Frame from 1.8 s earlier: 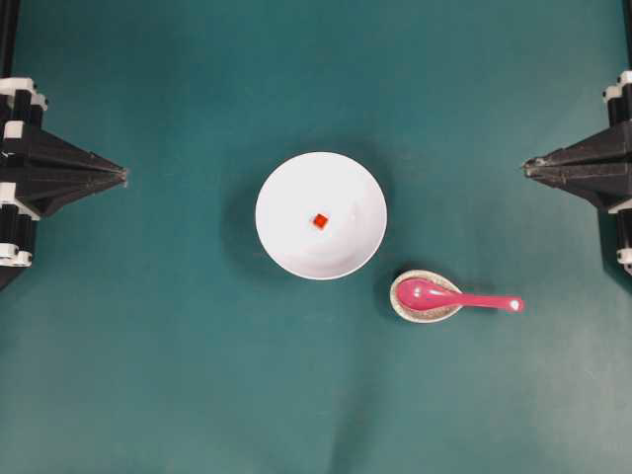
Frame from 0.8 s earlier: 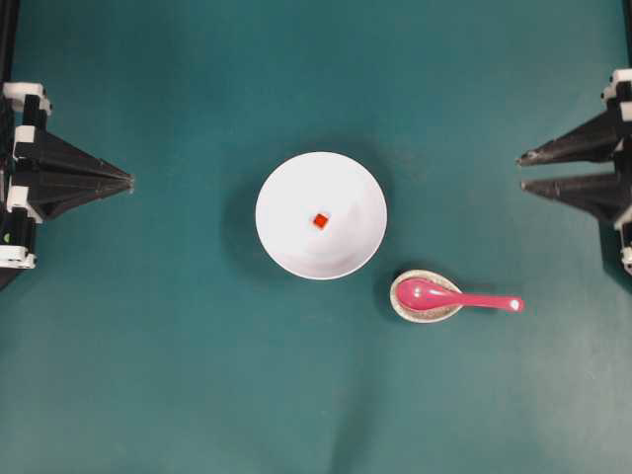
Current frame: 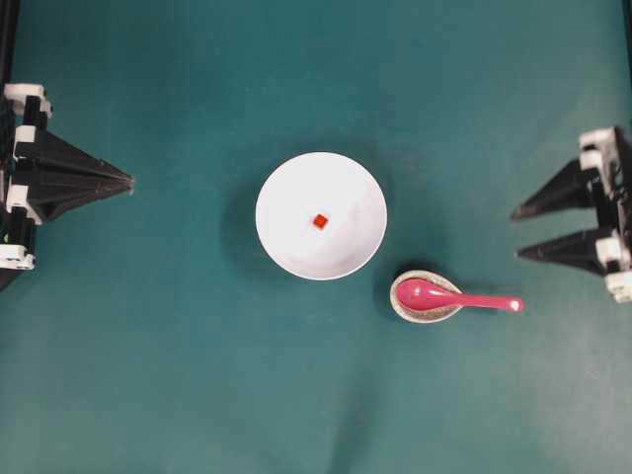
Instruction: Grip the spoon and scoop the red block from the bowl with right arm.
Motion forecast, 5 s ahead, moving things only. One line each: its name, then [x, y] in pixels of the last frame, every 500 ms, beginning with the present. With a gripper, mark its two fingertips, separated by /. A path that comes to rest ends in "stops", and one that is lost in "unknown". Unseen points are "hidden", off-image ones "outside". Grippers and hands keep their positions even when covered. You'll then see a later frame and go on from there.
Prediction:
right gripper: [512, 216]/[516, 254] [520, 262]/[523, 293] [505, 265]/[510, 297] [473, 263]/[480, 295] [452, 263]/[457, 294] [476, 283]/[479, 313] [480, 281]/[482, 311] [486, 282]/[489, 314] [487, 287]/[490, 313] [488, 290]/[490, 313] [490, 292]/[491, 314]

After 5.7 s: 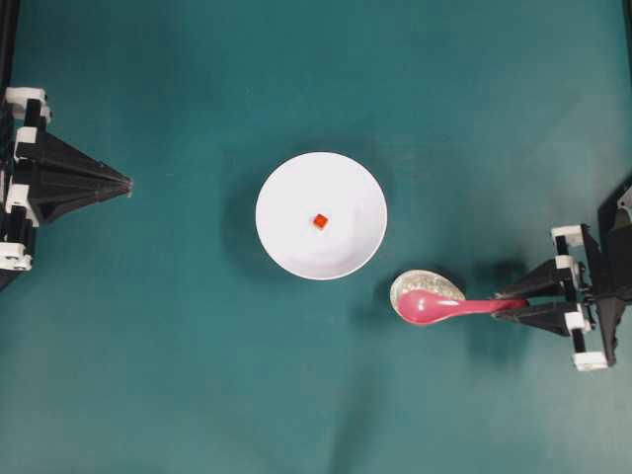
pink spoon: [455, 307] [447, 270] [438, 234] [407, 212] [397, 201] [407, 182] [391, 204] [380, 217] [363, 221] [353, 218] [335, 216]
small red block: [320, 221] [320, 221] [320, 221] [320, 221] [320, 221] [320, 221] [320, 221] [320, 221] [320, 221] [317, 221] [301, 217]
left gripper: [131, 183]/[131, 189] [121, 180]/[121, 186] [110, 178]/[110, 184] [100, 179]/[100, 185] stops
right gripper: [493, 296]/[493, 315] [493, 257]/[493, 277] [493, 217]/[492, 239] [466, 192]/[465, 212] [446, 189]/[446, 201] [446, 168]/[446, 179] [419, 190]/[420, 199] [401, 207]/[401, 216] [382, 211]/[382, 220] [372, 210]/[372, 219] [355, 208]/[355, 217]

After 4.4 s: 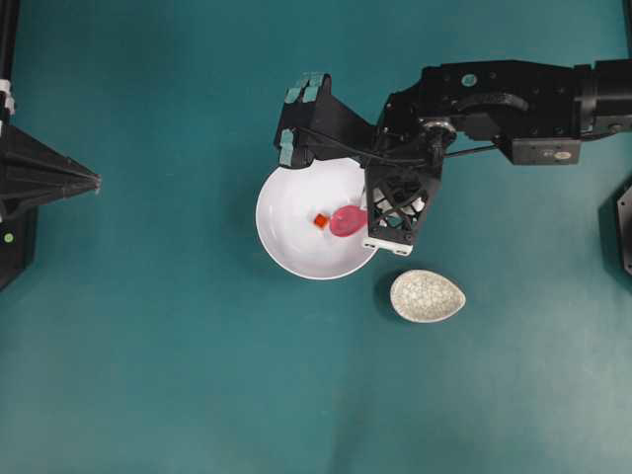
pink spoon: [357, 218] [340, 217] [314, 210] [304, 212] [306, 208] [313, 204] [334, 197] [359, 198] [358, 211] [355, 218] [341, 219]
small red block: [320, 221] [306, 218] [281, 212] [277, 213] [274, 209] [277, 204] [300, 212] [302, 217] [313, 219] [317, 220] [308, 220]
right gripper: [375, 210]/[375, 219] [360, 209]/[360, 218] [338, 203]/[338, 212] [329, 204]/[329, 213] [333, 200]/[333, 209] [344, 194]/[344, 204] [371, 186]/[370, 198] [400, 189]/[399, 202] [386, 203]/[385, 213] [375, 212]/[373, 220] [362, 213]/[360, 222]

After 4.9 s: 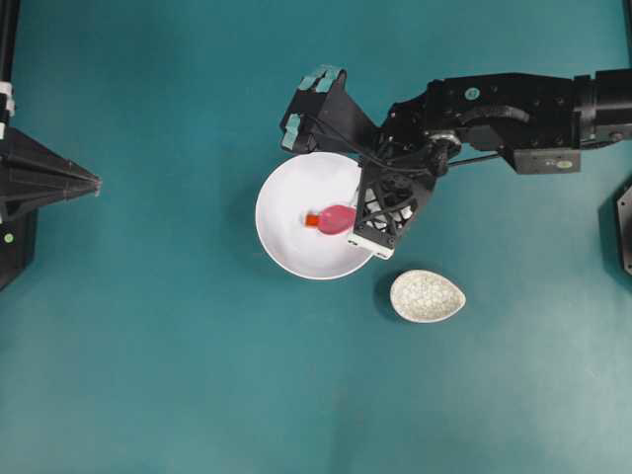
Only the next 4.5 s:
pink spoon: [345, 218] [329, 220] [319, 220] [310, 219] [317, 225] [322, 226] [337, 217] [341, 195] [342, 179] [342, 179]
small red block: [312, 220] [295, 220] [286, 218] [279, 215] [288, 222] [291, 222] [308, 211] [312, 190] [312, 174] [312, 174]
right gripper: [365, 212]/[363, 221] [352, 214]/[351, 223] [345, 214]/[344, 223] [338, 213]/[337, 223] [351, 219]/[349, 231] [363, 220]/[360, 234] [383, 211]/[379, 227] [393, 187]/[390, 206] [400, 168]/[394, 190] [400, 168]/[394, 190]

